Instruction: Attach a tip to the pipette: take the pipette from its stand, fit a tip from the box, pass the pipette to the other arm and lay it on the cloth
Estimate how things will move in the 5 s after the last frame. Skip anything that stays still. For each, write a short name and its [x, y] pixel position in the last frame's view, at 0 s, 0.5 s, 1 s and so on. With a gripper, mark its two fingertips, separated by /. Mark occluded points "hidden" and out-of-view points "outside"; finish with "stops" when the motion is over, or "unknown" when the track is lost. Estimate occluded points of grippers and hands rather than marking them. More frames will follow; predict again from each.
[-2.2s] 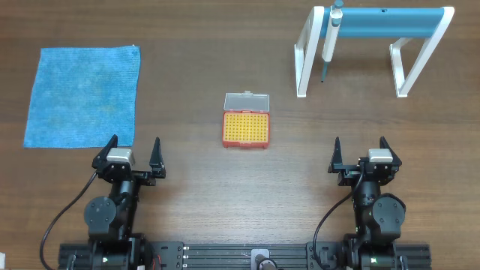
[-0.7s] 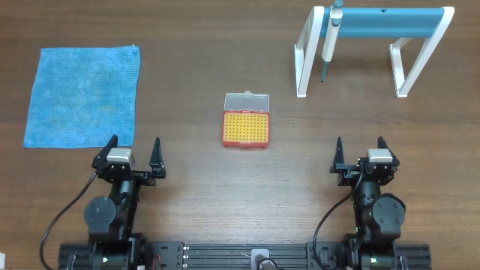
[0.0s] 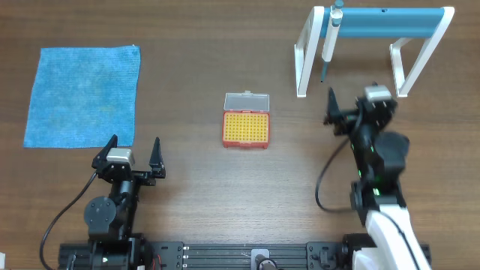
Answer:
white and blue pipette: [331, 37] [331, 37] [331, 37] [331, 37] [340, 36] [346, 35] [346, 35] [347, 35] [354, 35] [307, 60] [303, 88]
robot's right gripper: [330, 85]/[370, 81] [323, 61]/[361, 58] [325, 48]/[362, 47] [322, 41]/[358, 40] [335, 39]/[347, 39] [339, 39]/[343, 39] [340, 38]/[344, 37] [340, 44]/[344, 44] [346, 42]/[351, 42] [283, 75]/[287, 73] [291, 84]/[296, 81]

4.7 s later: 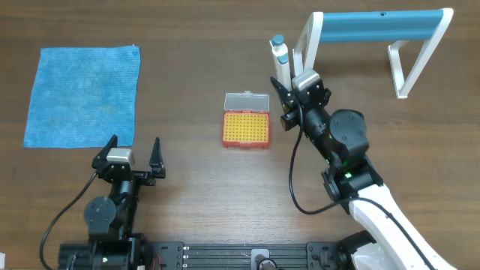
white and blue pipette: [283, 71] [317, 99] [288, 94] [259, 89] [241, 87] stops
robot's right gripper: [276, 74]/[281, 71] [305, 103]/[310, 101] [300, 109]/[305, 106] [239, 88]/[242, 84] [232, 86]/[235, 83] [231, 92]/[235, 89] [231, 93]/[235, 91] [231, 92]/[234, 89] [230, 92]/[233, 89] [230, 89]/[233, 86] [232, 88]/[235, 85]

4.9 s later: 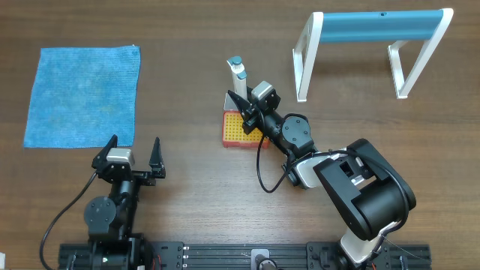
white and blue pipette: [240, 85] [237, 86] [237, 87] [237, 87] [237, 88] [235, 88] [233, 88] [232, 89] [234, 93] [236, 96] [236, 97]
robot's right gripper: [232, 88]/[235, 85] [230, 91]/[233, 88] [230, 92]/[234, 89] [231, 92]/[234, 90] [230, 94]/[233, 92] [229, 95]/[232, 92] [228, 94]/[231, 92] [227, 96]/[230, 94] stops

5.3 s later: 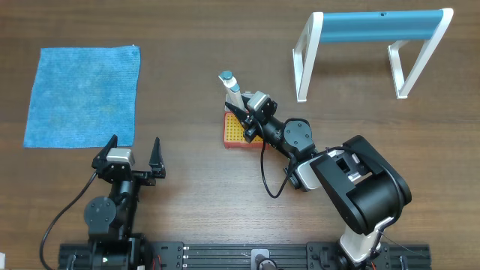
white and blue pipette: [236, 97] [235, 86] [242, 83] [245, 86] [247, 85] [239, 101] [236, 104] [236, 106] [236, 106] [235, 106] [240, 107]
yellow pipette tip: hidden hidden hidden [236, 135] [237, 140] [239, 166] [240, 174] [241, 175] stops
robot's left gripper: [116, 133]/[155, 135] [116, 133]/[155, 135] [116, 133]/[155, 135] [116, 133]/[155, 135] [116, 133]/[155, 135] [149, 138]/[165, 137] [153, 129]/[154, 127] [191, 74]/[194, 68] [239, 86]/[240, 87] [241, 78]/[242, 79] [245, 77]/[246, 77]
robot's right gripper: [229, 99]/[232, 96] [226, 86]/[229, 83] [228, 84]/[231, 79] [227, 99]/[229, 95] [231, 96]/[233, 92] [227, 111]/[228, 110] [224, 116]/[225, 116] [224, 117]/[225, 116] [224, 117]/[225, 116] [223, 120]/[224, 119] [222, 124]/[226, 117]

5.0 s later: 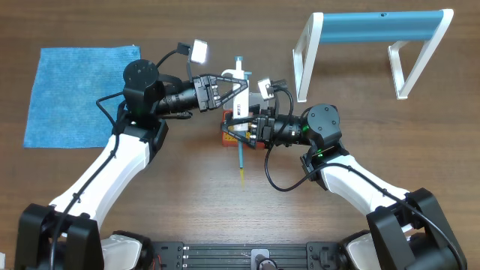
white and blue pipette: [240, 107] [178, 121] [97, 133] [39, 105] [32, 104] [38, 97] [63, 89] [57, 82] [65, 85] [75, 90] [80, 92]
yellow pipette tip: [242, 178] [197, 181] [125, 192] [74, 172] [66, 169] [60, 158] [71, 146] hidden hidden hidden hidden
robot's left gripper: [245, 77]/[246, 77] [173, 96]/[174, 93] [76, 113]/[80, 110] [27, 74]/[33, 71] [5, 62]/[11, 59] [35, 70]/[41, 68] [56, 65]/[63, 64] [49, 52]/[55, 51] [73, 70]/[79, 70] [80, 71]/[85, 71] [80, 71]/[85, 71]
robot's right gripper: [222, 124]/[226, 117] [263, 103]/[269, 102] [281, 106]/[290, 114] [297, 95]/[312, 103] [303, 93]/[318, 101] [302, 96]/[318, 106] [302, 96]/[318, 106] [302, 97]/[318, 107] [297, 102]/[314, 112] stops

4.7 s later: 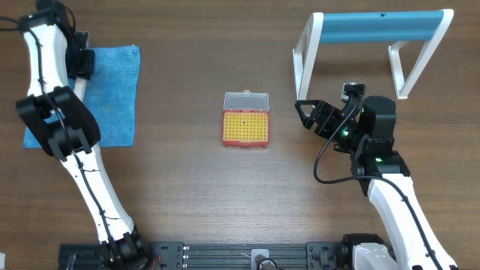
robot's left gripper: [80, 71]/[85, 71] [80, 70]/[85, 70] [74, 68]/[91, 69] [50, 62]/[86, 62] [30, 66]/[75, 63] [57, 154]/[111, 153] [70, 164]/[124, 166] [98, 167]/[149, 184] [120, 123]/[169, 143] [107, 129]/[153, 134] [114, 133]/[155, 135]
robot's right gripper: [298, 101]/[315, 112] [298, 101]/[315, 112] [298, 101]/[315, 112] [301, 93]/[319, 101] [320, 123]/[348, 123] [348, 166]/[383, 170] [344, 179]/[381, 187] stops

